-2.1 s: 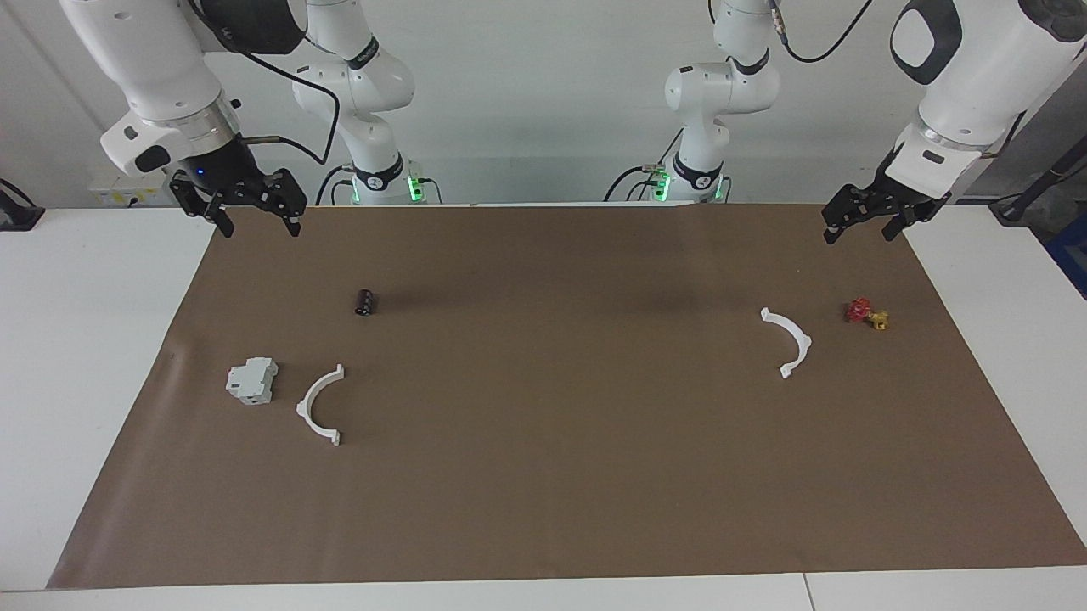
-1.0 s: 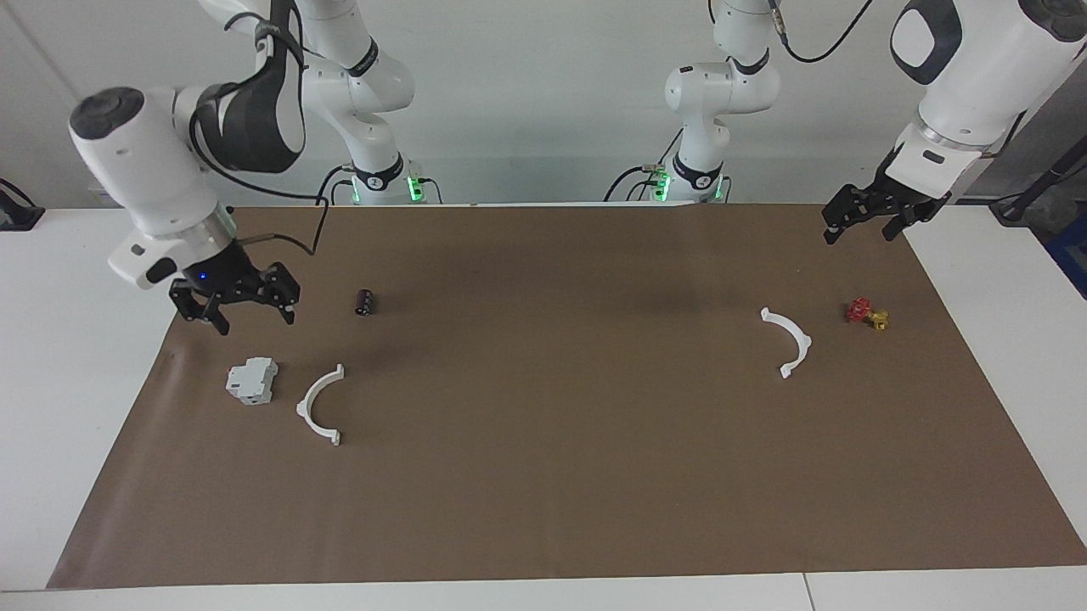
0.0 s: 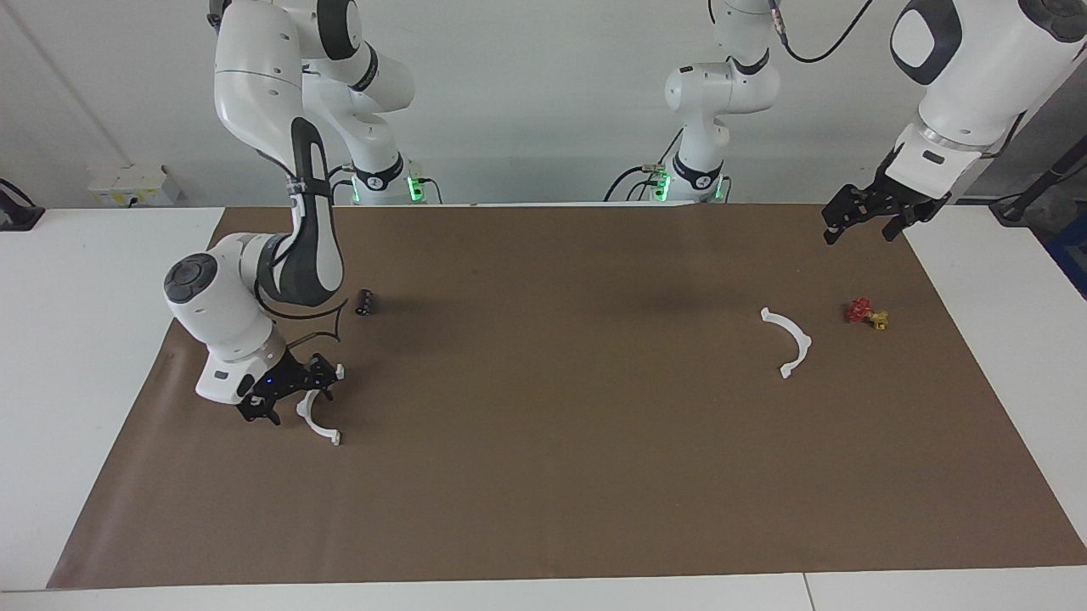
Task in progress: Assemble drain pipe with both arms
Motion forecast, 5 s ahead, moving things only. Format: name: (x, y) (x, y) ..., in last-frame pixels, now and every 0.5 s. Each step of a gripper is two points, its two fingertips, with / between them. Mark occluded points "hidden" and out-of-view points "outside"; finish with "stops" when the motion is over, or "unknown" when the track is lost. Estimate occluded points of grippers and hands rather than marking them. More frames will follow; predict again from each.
white half-ring pipe clamp: (319, 404) (319, 403) (327, 398) (382, 389) (484, 369) (531, 359) (537, 363) (544, 362) stops
robot's right gripper: (278, 421)/(327, 398) (287, 419)/(319, 405) (297, 417)/(308, 412) (359, 398)/(370, 397) (470, 370)/(481, 369) (507, 366)/(518, 365) (523, 365)/(533, 364) (524, 367)/(534, 366) (527, 367)/(537, 366) (521, 367)/(542, 365) (485, 360)/(534, 359)

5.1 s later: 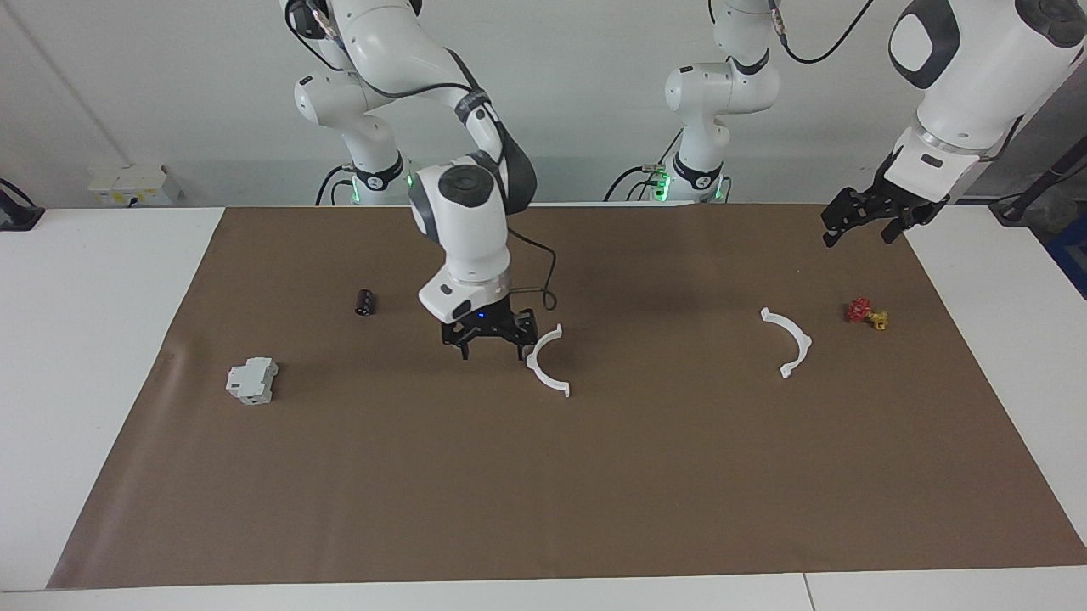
white half-ring pipe clamp: (788, 343) (788, 343) (788, 343) (788, 343) (788, 343) (788, 343) (788, 343) (788, 343) (784, 340) (746, 351) (676, 356)
robot's left gripper: (835, 240)/(889, 236) (826, 264)/(876, 259) (813, 297)/(856, 287) (798, 315)/(829, 296) (783, 322)/(809, 300) (774, 329)/(800, 308) (773, 329)/(800, 308) (776, 329)/(791, 317) (783, 325)/(785, 323) (746, 338)/(748, 336) (671, 336)/(673, 334)
robot's right gripper: (463, 356)/(514, 356) (309, 309)/(365, 314) (212, 235)/(275, 236) (204, 228)/(268, 228) (206, 229)/(273, 228) stops

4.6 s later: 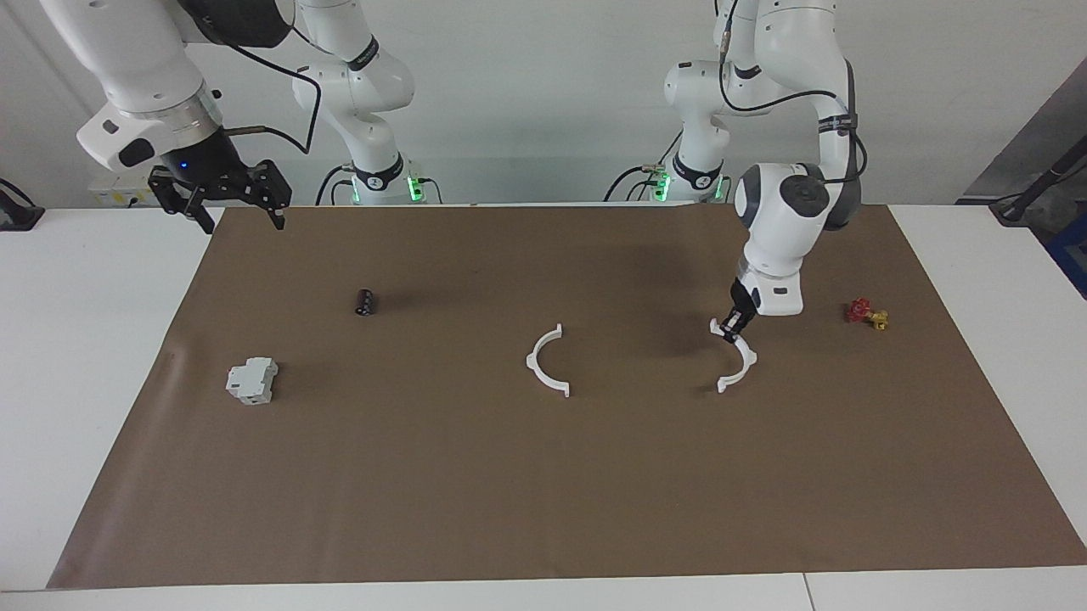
white half-ring pipe clamp: (735, 355) (660, 357) (630, 373) (602, 364) (598, 362) (593, 361) stops
robot's left gripper: (730, 339)/(732, 337) (654, 341)/(656, 338) (624, 358)/(626, 356) (596, 347)/(598, 345) (594, 344)/(596, 342) (591, 344)/(592, 341) stops

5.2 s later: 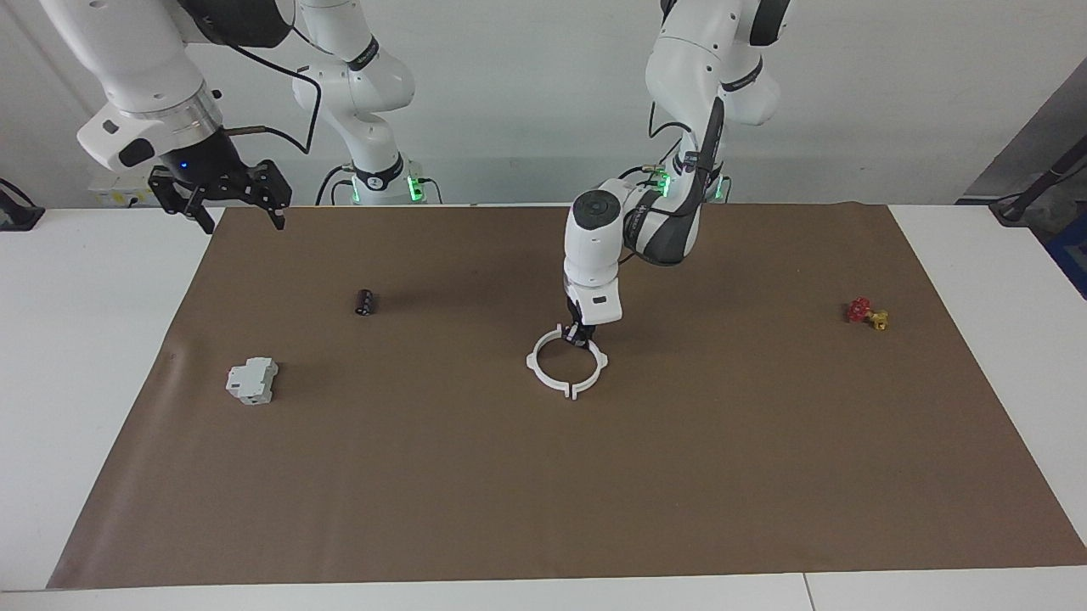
robot's left gripper: (583, 345)/(585, 343) (583, 345)/(585, 342) (583, 345)/(585, 342) (583, 345)/(585, 342) (583, 345)/(584, 342) (573, 340)/(575, 338) (575, 341)/(576, 338) (574, 345)/(580, 335) (568, 352)/(589, 321) (572, 349)/(593, 318) (602, 344)/(625, 310)

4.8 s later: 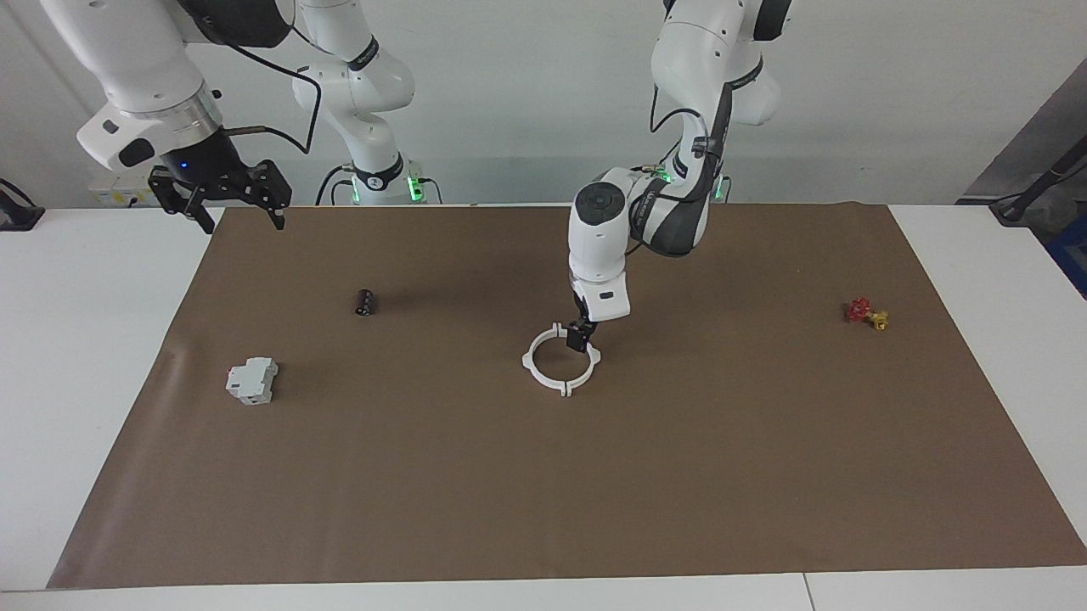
robot's left gripper: (583, 349)/(605, 317) (635, 328)/(660, 295) (707, 293)/(743, 265) (800, 244)/(845, 228) (845, 228)/(896, 220) (855, 215)/(909, 207) (821, 258)/(875, 254) (835, 256)/(890, 251) (841, 246)/(895, 240) (840, 242)/(895, 236) (852, 249)/(911, 248)

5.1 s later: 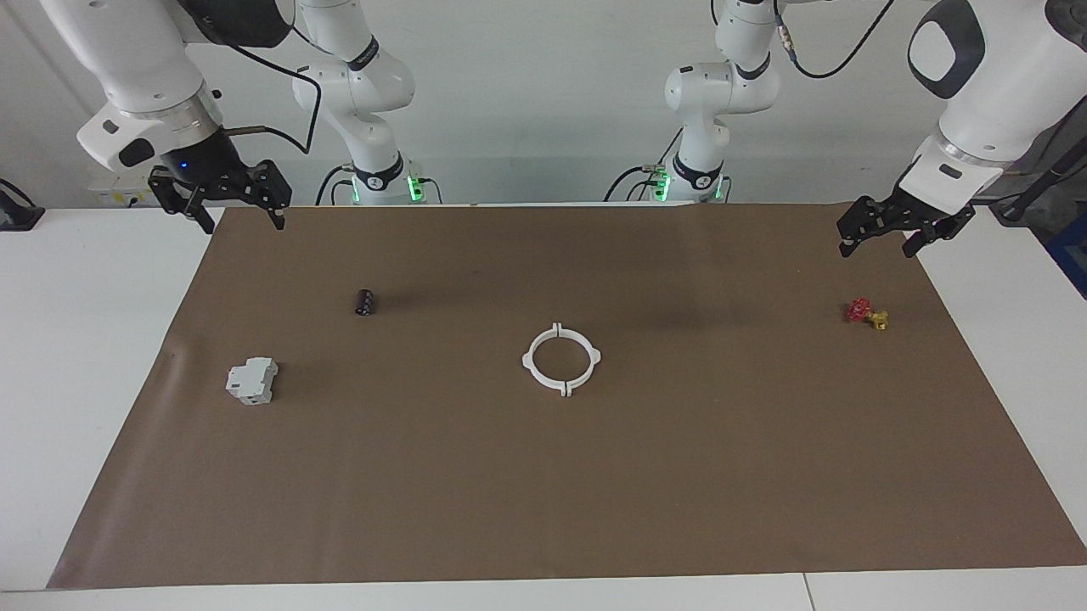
robot's left gripper: (851, 249)/(910, 249) (849, 253)/(908, 253) (846, 254)/(905, 253) (837, 252)/(893, 250) (830, 244)/(885, 241) (829, 241)/(883, 237) (832, 239)/(887, 235) (836, 243)/(892, 239) (837, 243)/(892, 239) (822, 244)/(878, 241) (811, 246)/(868, 243)

